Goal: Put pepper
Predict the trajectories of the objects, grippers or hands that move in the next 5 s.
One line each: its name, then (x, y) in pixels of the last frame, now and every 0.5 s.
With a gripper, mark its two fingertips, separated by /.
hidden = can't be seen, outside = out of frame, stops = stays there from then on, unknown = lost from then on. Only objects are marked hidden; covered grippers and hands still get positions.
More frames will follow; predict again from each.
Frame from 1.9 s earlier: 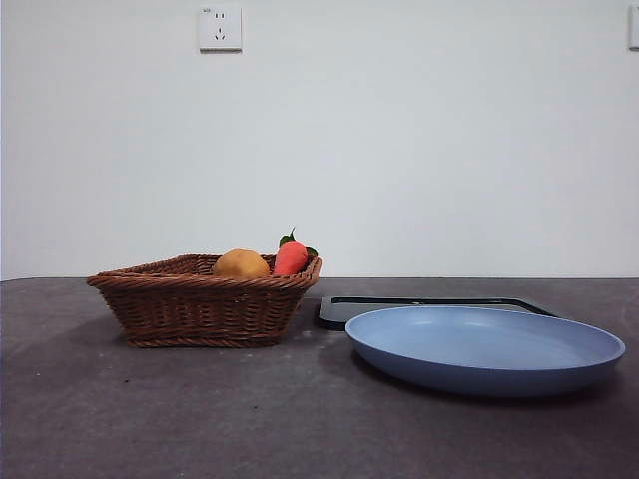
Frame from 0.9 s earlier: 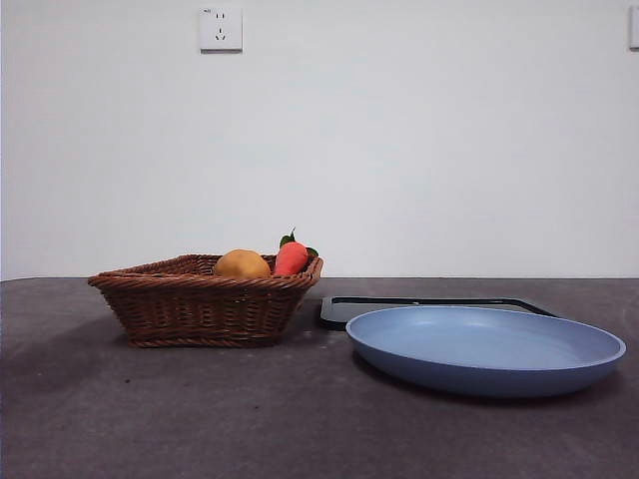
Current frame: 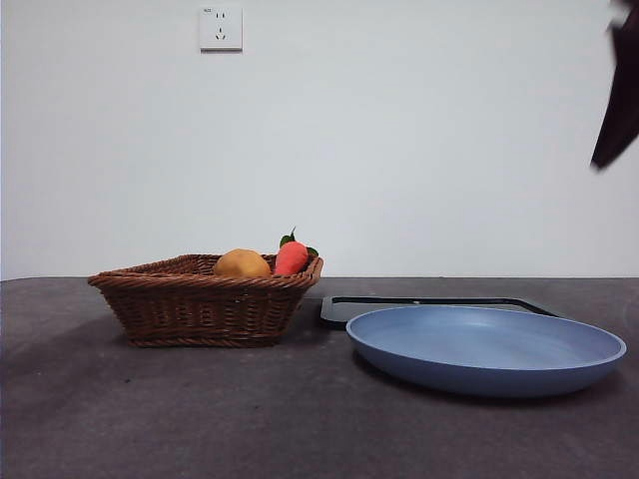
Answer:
blue plate: (485, 350) (485, 350) (485, 350) (488, 347) (500, 260) (516, 164) (523, 136) (523, 136) (523, 136) (522, 132) (503, 194)
green pepper: hidden hidden hidden hidden hidden hidden hidden hidden hidden (223, 252) (247, 149)
left gripper: outside outside outside outside (70, 112)/(132, 72) (141, 184)/(202, 162) (200, 272)/(262, 266) (207, 298)/(261, 295) (211, 310)/(249, 308) (209, 270)/(244, 273) (235, 159)/(268, 159)
right gripper: (594, 169)/(637, 185) (564, 308)/(623, 328) (579, 341)/(608, 352) (587, 340)/(601, 349) (603, 244)/(616, 256) (627, 149)/(634, 163) (637, 120)/(637, 135) (637, 119)/(637, 134) (637, 119)/(637, 134) (636, 117)/(637, 132) (610, 183)/(618, 195)

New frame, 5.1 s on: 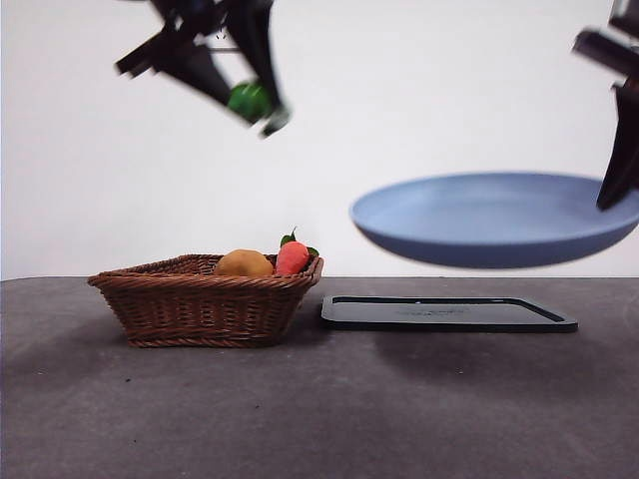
blue plate: (496, 220) (471, 231) (477, 240) (483, 247) (454, 250) (446, 281) (440, 301) stops
green pepper: (257, 107) (446, 141) (453, 227) (461, 231) (436, 237) (435, 274) (430, 293) stops
left gripper: (246, 119)/(279, 117) (421, 153)/(470, 153) (417, 235)/(473, 239) (401, 172)/(454, 156) outside outside outside outside outside outside outside
right gripper: (600, 210)/(610, 222) (574, 231)/(581, 241) (581, 237)/(588, 248) (593, 242)/(601, 254) (551, 242)/(556, 255) (523, 275)/(532, 286) (511, 291)/(533, 300) (543, 133)/(573, 146) outside outside outside

